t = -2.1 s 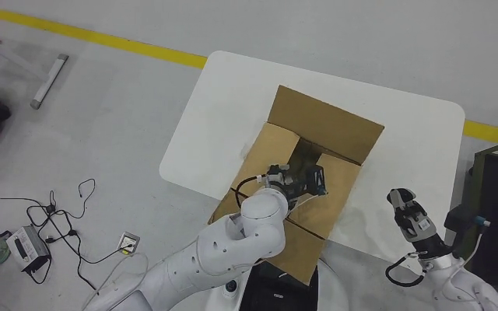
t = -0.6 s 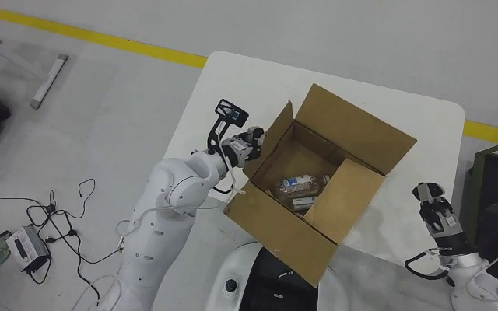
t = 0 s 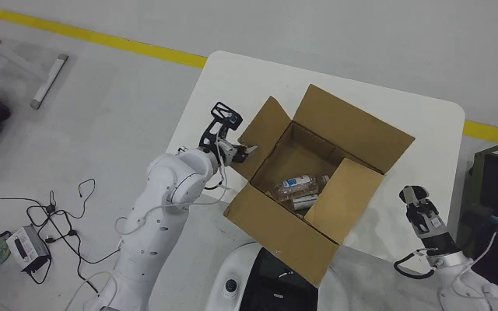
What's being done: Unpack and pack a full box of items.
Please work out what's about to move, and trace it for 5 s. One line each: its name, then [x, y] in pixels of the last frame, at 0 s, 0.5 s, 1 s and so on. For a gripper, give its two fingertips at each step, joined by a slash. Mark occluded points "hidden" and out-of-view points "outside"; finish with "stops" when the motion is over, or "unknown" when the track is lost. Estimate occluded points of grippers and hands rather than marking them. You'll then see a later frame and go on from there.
cardboard box: [315, 180] [315, 180] [315, 180] [315, 180] [306, 176] [294, 172] [294, 172] [294, 172] [294, 172] [298, 171] [303, 169]
clear plastic bottle: [300, 186] [300, 186] [300, 186] [300, 186] [292, 184] [283, 182] hidden [283, 182] [283, 182] [287, 181] [292, 180]
white spray bottle: [310, 201] [310, 201] [310, 201] [310, 201] [304, 197] [296, 192] hidden [296, 192] [296, 192] [299, 192] [303, 191]
left gripper: [237, 138]/[257, 147] [221, 140]/[247, 158] [214, 139]/[241, 163] [223, 133]/[255, 155] [246, 139]/[275, 162] [280, 155]/[303, 181] [299, 169]/[321, 202] [306, 167]/[327, 192] [310, 168]/[327, 179] [319, 171]/[332, 176] [332, 173]/[344, 178]
right gripper: [407, 188]/[412, 191] [399, 191]/[403, 193] [397, 191]/[402, 194] [391, 193]/[395, 195] [370, 180]/[374, 183] [358, 166]/[362, 169] [390, 181]/[395, 183] [404, 189]/[409, 193] [404, 194]/[408, 196] [393, 197]/[397, 199] [387, 198]/[391, 201]

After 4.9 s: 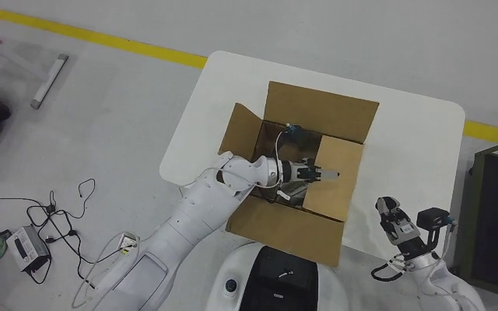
left gripper: [328, 171]/[339, 175] [348, 180]/[364, 190] [369, 189]/[388, 205] [389, 197]/[412, 220] [380, 201]/[404, 225] [375, 190]/[402, 218] [356, 160]/[381, 197] [300, 140]/[327, 166] [277, 120]/[304, 144] [281, 128]/[310, 153] [300, 147]/[330, 174]
right gripper: [380, 199]/[384, 201] [415, 194]/[418, 197] [450, 189]/[453, 193] [485, 184]/[488, 189] [481, 186]/[484, 190] [472, 186]/[476, 190] [465, 183]/[470, 188] [436, 175]/[442, 179] [379, 170]/[384, 172] [376, 184]/[381, 186] [385, 189]/[390, 191]

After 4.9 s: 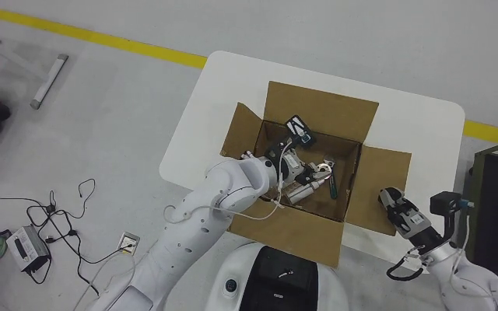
clear plastic bottle: [292, 180] [292, 180] [292, 180] [292, 180] [292, 180] [294, 173] [295, 166] [299, 147] [270, 120] [189, 110] [189, 143]
left gripper: [301, 146]/[331, 173] [297, 149]/[327, 179] [303, 144]/[320, 181] [296, 151]/[311, 186] [290, 165]/[303, 186] [291, 160]/[304, 178] [292, 156]/[305, 170] [293, 139]/[307, 153] [261, 114]/[278, 128] [179, 106]/[199, 115] [181, 142]/[198, 149]
right gripper: [382, 191]/[387, 193] [398, 180]/[402, 183] [453, 178]/[459, 182] [472, 190]/[476, 194] [457, 189]/[462, 193] [455, 188]/[460, 192] [453, 188]/[459, 192] [447, 187]/[452, 191] [437, 186]/[442, 190] [431, 187]/[436, 190] [433, 188]/[438, 191]

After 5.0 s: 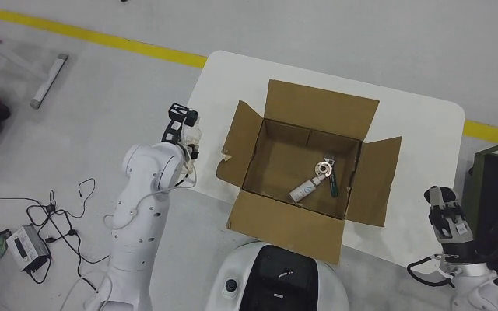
cardboard box: [303, 168] [303, 168] [303, 168] [303, 168] [303, 168] [303, 168] [303, 168] [303, 168] [303, 168] [303, 168] [317, 169]
clear plastic bottle: [189, 143] [193, 161] [204, 164] [209, 167] [207, 165] stops
round metal flange: [324, 169] [324, 169] [324, 169] [324, 169] [324, 169] [324, 169] [324, 169] [324, 169] [324, 169] [324, 169] [335, 171]
green-handled wrench: [332, 176] [332, 176] [332, 176] [332, 176] [332, 176] [332, 176] [332, 176] [332, 176] [332, 176] [332, 176] [343, 178]
left gripper: [181, 142]/[198, 149] [184, 157]/[202, 162] [195, 160]/[213, 165] [199, 161]/[217, 167] [195, 157]/[218, 163] [183, 144]/[216, 152] [171, 106]/[206, 119] [200, 70]/[240, 95] [205, 68]/[247, 97] stops
right gripper: [433, 188]/[438, 191] [433, 190]/[438, 193] [432, 191]/[436, 194] [433, 192]/[438, 195] [434, 192]/[439, 195] [434, 191]/[438, 195] [435, 187]/[439, 190] [436, 182]/[442, 185] [385, 195]/[398, 191] [370, 188]/[386, 190] [398, 194]/[408, 197]

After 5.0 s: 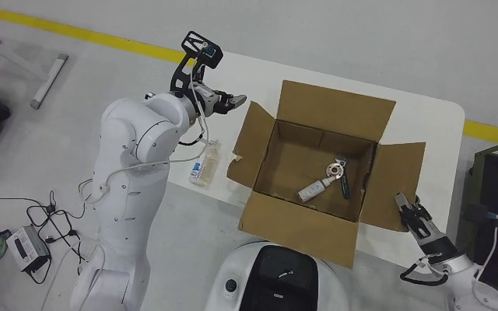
cardboard box: [317, 169] [322, 169] [328, 169] [329, 169] [329, 169] [329, 169] [329, 168] [329, 166] [329, 165] stops
white spray bottle: [314, 189] [319, 189] [323, 190] [324, 190] [324, 190] [324, 189] [324, 188] [325, 186] [325, 184] stops
round metal flange: [335, 171] [339, 171] [343, 170] [344, 170] [344, 170] [344, 170] [345, 168] [345, 166] [346, 165] stops
green-handled wrench: [343, 178] [347, 177] [352, 177] [352, 176] [352, 176] [353, 176] [353, 174] [354, 173] [355, 171] stops
left gripper: [205, 68]/[247, 97] [231, 74]/[270, 104] [257, 80]/[294, 111] [300, 113]/[327, 147] [315, 125]/[339, 159] [337, 139]/[355, 173] [335, 143]/[354, 177] [333, 147]/[353, 181] [331, 152]/[352, 186] [328, 156]/[351, 190] [326, 161]/[350, 194]
right gripper: [398, 194]/[408, 197] [438, 190]/[445, 195] [477, 186]/[483, 192] [490, 191]/[496, 196] stops

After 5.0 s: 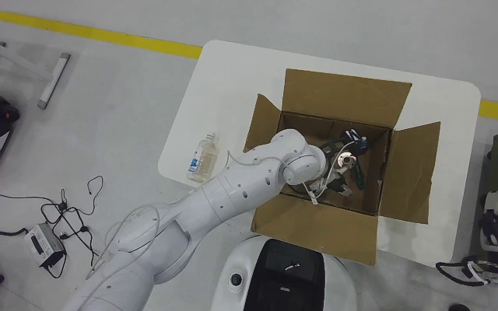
white spray bottle: [326, 181] [326, 181] [326, 181] [328, 180] [340, 175] [352, 170] [328, 142] [230, 124] [215, 143] [218, 161] [226, 168]
left gripper: [326, 161]/[350, 194] [324, 165]/[344, 192] [321, 169]/[337, 191] [321, 172]/[335, 189] [334, 168]/[347, 184] [346, 165]/[359, 179] [320, 139]/[335, 152] [220, 124]/[240, 132] [206, 143]/[225, 151] [210, 161]/[228, 168] [218, 168]/[236, 174]

